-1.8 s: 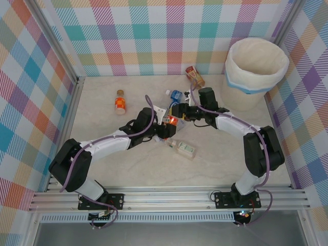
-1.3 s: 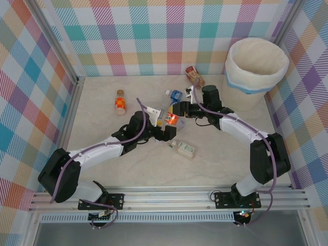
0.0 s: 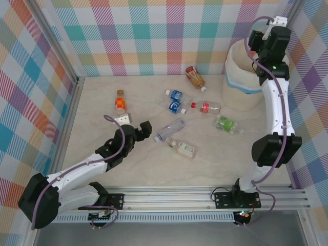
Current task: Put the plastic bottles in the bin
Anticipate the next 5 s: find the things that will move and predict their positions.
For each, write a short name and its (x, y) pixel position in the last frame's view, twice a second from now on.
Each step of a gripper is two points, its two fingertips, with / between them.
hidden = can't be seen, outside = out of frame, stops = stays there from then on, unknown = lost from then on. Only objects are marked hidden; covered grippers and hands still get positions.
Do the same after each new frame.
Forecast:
orange-label bottle with gold cap: (120, 103) (120, 103) (120, 103) (120, 103) (120, 103) hidden hidden hidden (125, 108) (138, 111) (156, 110)
robot's left gripper: (129, 126)/(146, 122) (122, 131)/(139, 124) (116, 130)/(131, 121) (116, 129)/(131, 119) (116, 125)/(131, 116) (116, 116)/(132, 110) (111, 112)/(127, 108) (117, 115)/(127, 111) (122, 123)/(130, 120) (135, 125)/(143, 123) (155, 121)/(162, 122)
robot's right gripper: (257, 32)/(269, 35) (259, 30)/(283, 34) (238, 46)/(262, 47) (214, 76)/(233, 75) (196, 96)/(212, 94) (193, 97)/(209, 95) (196, 96)/(212, 94) (197, 96)/(213, 94) (196, 100)/(212, 99) (194, 101)/(209, 102) (178, 100)/(187, 102)

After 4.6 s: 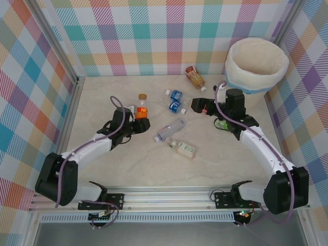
orange-label bottle with gold cap: (142, 110) (160, 110) (167, 113) (169, 113) (172, 115) (181, 110) (202, 104) (224, 84) (245, 60) (245, 62) (245, 63)
robot's left gripper: (139, 124)/(148, 122) (158, 122)/(164, 123) (165, 123)/(171, 126) (166, 123)/(172, 126) (162, 122)/(173, 127) (145, 115)/(160, 119) (139, 118)/(156, 119) (138, 119)/(155, 120) (137, 119)/(154, 119) stops
robot's right gripper: (192, 101)/(206, 102) (175, 98)/(183, 101) (171, 93)/(181, 98) (171, 95)/(176, 97) (175, 97)/(179, 99) (185, 93)/(190, 93) (206, 88)/(213, 88) (233, 67)/(242, 68) (258, 44)/(265, 47) (267, 41)/(275, 45) (255, 50)/(263, 53)

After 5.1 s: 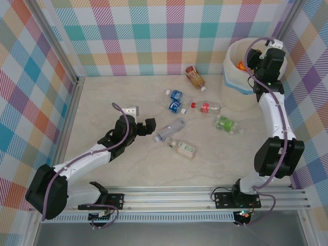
orange-label bottle with gold cap: (245, 64) (238, 66) (240, 70) (241, 73) stops
green-label bottle: (228, 125) (228, 126) (228, 126) (228, 126) (228, 126) (228, 126) (228, 126) (229, 127) (230, 134) (214, 137) (210, 128)
bin with white liner: (252, 74) (244, 78) stops
robot's left gripper: (135, 120)/(152, 120) (135, 120)/(152, 120) (135, 120)/(152, 120) (133, 121)/(150, 120) (133, 122)/(150, 118) (133, 124)/(149, 120) (132, 126)/(148, 121) (129, 127)/(145, 122) stops
robot's right gripper: (253, 51)/(260, 54) (248, 51)/(254, 54) (254, 45)/(269, 54) (243, 57)/(263, 61) (213, 105)/(229, 98) (206, 130)/(218, 118) (215, 133)/(223, 118) (216, 134)/(223, 120) (216, 136)/(221, 126) (200, 136)/(205, 127) (205, 136)/(213, 123)

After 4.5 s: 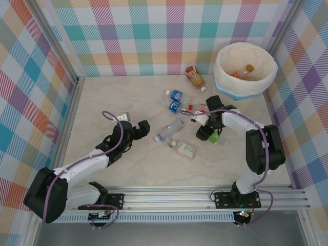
green-label bottle: (214, 137) (210, 128) (207, 119) (204, 110) (225, 82) (247, 55) hidden hidden hidden (257, 76) (257, 76)
robot's left gripper: (129, 128)/(145, 123) (130, 129)/(145, 123) (131, 129)/(147, 124) (140, 127)/(155, 122) (143, 128)/(158, 124) (142, 129)/(157, 126) (143, 127)/(159, 126) (144, 127)/(160, 127) (150, 127)/(165, 131) (159, 129)/(171, 134) (159, 130)/(167, 133)
robot's right gripper: (200, 136)/(205, 127) (205, 136)/(213, 123) (206, 140)/(212, 133) (200, 118)/(206, 112) (213, 79)/(223, 75) (245, 49)/(257, 49) (256, 61)/(268, 62) (252, 60)/(272, 61) (248, 67)/(271, 71) (228, 90)/(245, 94) (219, 97)/(234, 101)

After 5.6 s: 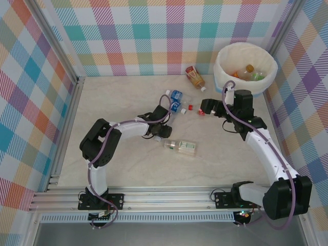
clear bluish bottle: (166, 127) (169, 117) (174, 114) (175, 115) (179, 114) (187, 101) (212, 73) (246, 53) (254, 53) hidden hidden
robot's left gripper: (161, 129)/(168, 132) (162, 122)/(170, 125) (171, 122)/(177, 125) (172, 123)/(179, 126) (172, 121)/(184, 127) (164, 117)/(177, 122) (150, 118)/(166, 120) (150, 118)/(166, 120) (150, 119)/(165, 121) (146, 122)/(162, 121) (142, 124)/(158, 121)
robot's right gripper: (203, 102)/(219, 105) (196, 99)/(210, 103) (177, 102)/(185, 108) (172, 107)/(177, 111) (176, 107)/(181, 109) (183, 93)/(188, 94) (214, 58)/(220, 60) (257, 43)/(261, 50) (264, 41)/(269, 56) (254, 47)/(267, 61) (218, 68)/(235, 70)

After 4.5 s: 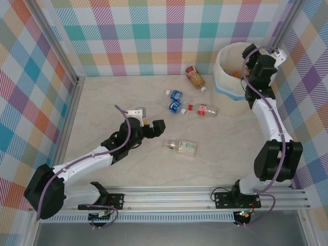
square clear bottle with white label: (181, 147) (181, 147) (181, 147) (181, 147) (181, 147) (181, 147) (181, 148) (179, 137) (184, 102) (220, 60) (251, 52)
robot's left gripper: (146, 122)/(162, 121) (142, 124)/(158, 121) (140, 126)/(156, 122) (138, 127)/(153, 122) (137, 129)/(152, 123) (137, 130)/(152, 124) (138, 131)/(153, 124) (134, 129)/(150, 123) (132, 128)/(147, 120) (133, 132)/(147, 123) (136, 133)/(149, 125)
robot's right gripper: (254, 47)/(267, 62) (219, 67)/(236, 69) (177, 125)/(187, 112) (179, 152)/(184, 137) (181, 157)/(184, 142) (182, 158)/(183, 146) (181, 154)/(183, 145) (177, 148)/(180, 139) (178, 109)/(186, 101) (213, 58)/(225, 54) (244, 51)/(256, 53)

